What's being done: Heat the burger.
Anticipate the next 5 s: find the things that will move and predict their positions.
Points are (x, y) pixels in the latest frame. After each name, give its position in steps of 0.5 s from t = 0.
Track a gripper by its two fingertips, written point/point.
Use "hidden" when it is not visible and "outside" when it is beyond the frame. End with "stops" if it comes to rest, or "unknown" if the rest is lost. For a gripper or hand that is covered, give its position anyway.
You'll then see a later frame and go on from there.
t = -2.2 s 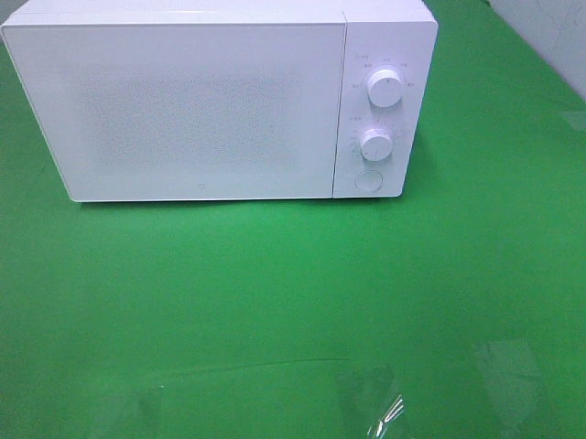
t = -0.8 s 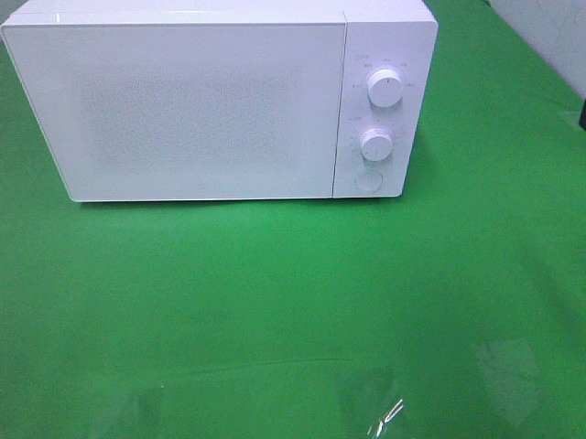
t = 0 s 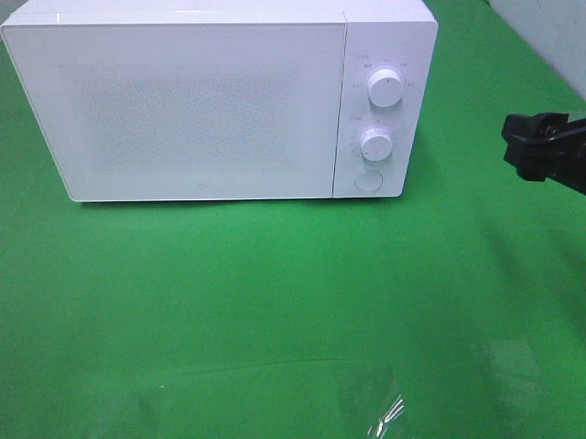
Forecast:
right gripper: (506, 124)/(513, 120) (444, 160)/(451, 155) (402, 165)/(409, 162) (380, 176)/(386, 173) (385, 196)/(388, 190) (388, 209)/(388, 202) (380, 197)/(380, 190) (371, 185)/(371, 179) (376, 181)/(376, 175) (368, 182)/(368, 175) (365, 181)/(365, 175)

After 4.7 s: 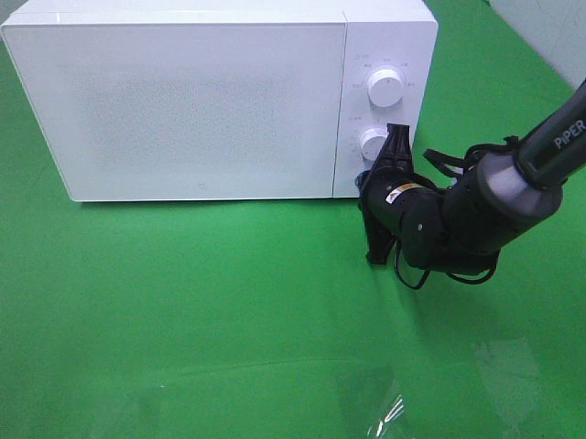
white microwave door: (187, 112) (187, 112) (175, 128) (137, 177) (101, 203) (96, 207) stops
right gripper: (363, 182)/(363, 176) (365, 181)/(365, 175) (365, 181)/(365, 175) (364, 181)/(364, 175) (364, 181)/(364, 175) (364, 181)/(364, 174) (359, 187)/(356, 179) (345, 201)/(336, 191) (335, 214)/(327, 200) (335, 220)/(346, 197) (351, 213)/(351, 148)

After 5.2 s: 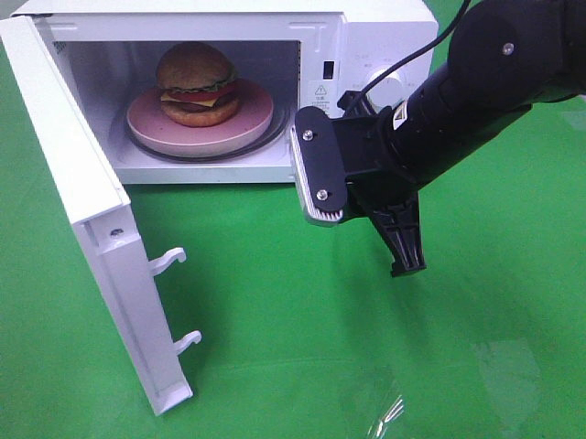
pink plate: (201, 117) (201, 117) (201, 117) (201, 117) (201, 117) (201, 117) (210, 116) (223, 117) (221, 130) (219, 146) (227, 153)
burger: (197, 84) (197, 84) (197, 84) (197, 84) (197, 84) (197, 84) (214, 83) (236, 83) (229, 94) (222, 106) (229, 109)
right gripper: (359, 209)/(351, 123) (346, 209)/(323, 72) (314, 187)/(289, 56) (266, 183)/(247, 66) (237, 175)/(227, 74) (233, 181)/(226, 90) (230, 168)/(226, 113) (230, 151)/(229, 137) (243, 157)/(240, 143) (261, 163)/(256, 150) (280, 171)/(274, 157)

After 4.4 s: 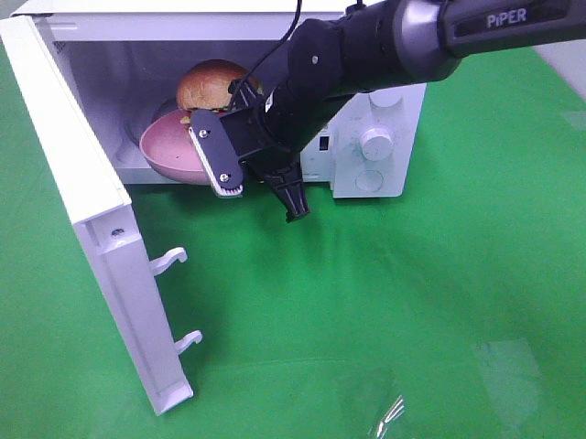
pink plate: (217, 145) (226, 152) (234, 159) (271, 161) (322, 179) (403, 201) (531, 188) (582, 188) hidden hidden (584, 297)
burger: (221, 105) (227, 108) (234, 112) (270, 109) (326, 123) (407, 144) (540, 145) hidden hidden hidden hidden
right gripper: (257, 162)/(252, 148) (276, 170)/(271, 156) (295, 178)/(289, 163) (336, 185)/(331, 169) (396, 207)/(393, 190) (490, 230)/(487, 213) (573, 217)/(572, 200) (584, 220)/(584, 204) (584, 260)/(584, 245) (584, 294)/(584, 278) (573, 286)/(575, 270)

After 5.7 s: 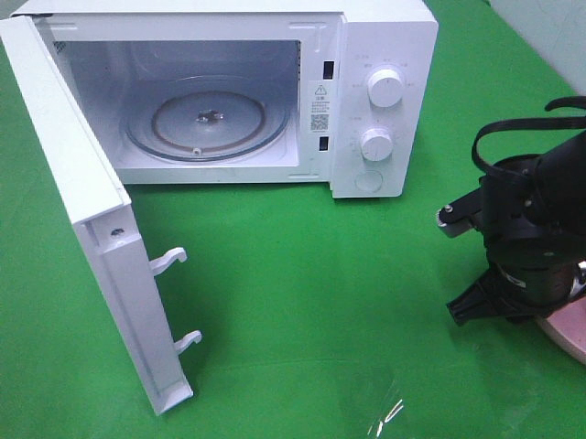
right gripper: (526, 297)/(584, 247) (492, 266)/(564, 197) outside outside outside outside outside outside outside outside outside

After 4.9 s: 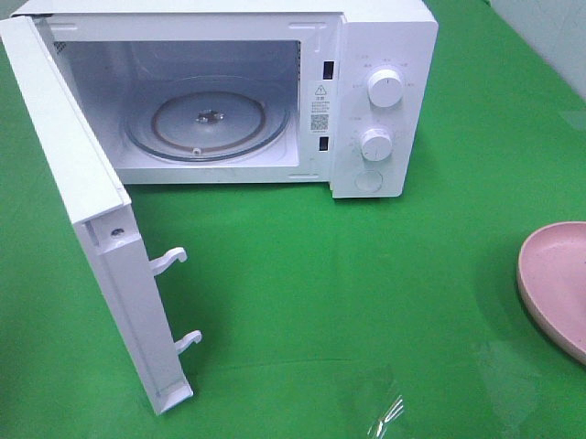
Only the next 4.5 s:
white microwave door: (96, 207) (96, 207) (96, 207) (96, 207) (105, 202) (158, 156) (183, 123) (186, 116) stops
left gripper: outside outside outside outside (52, 158)/(56, 166) (128, 146)/(133, 152) (208, 115)/(213, 121) (253, 84)/(258, 89) (281, 71)/(285, 76) (281, 75)/(285, 81)

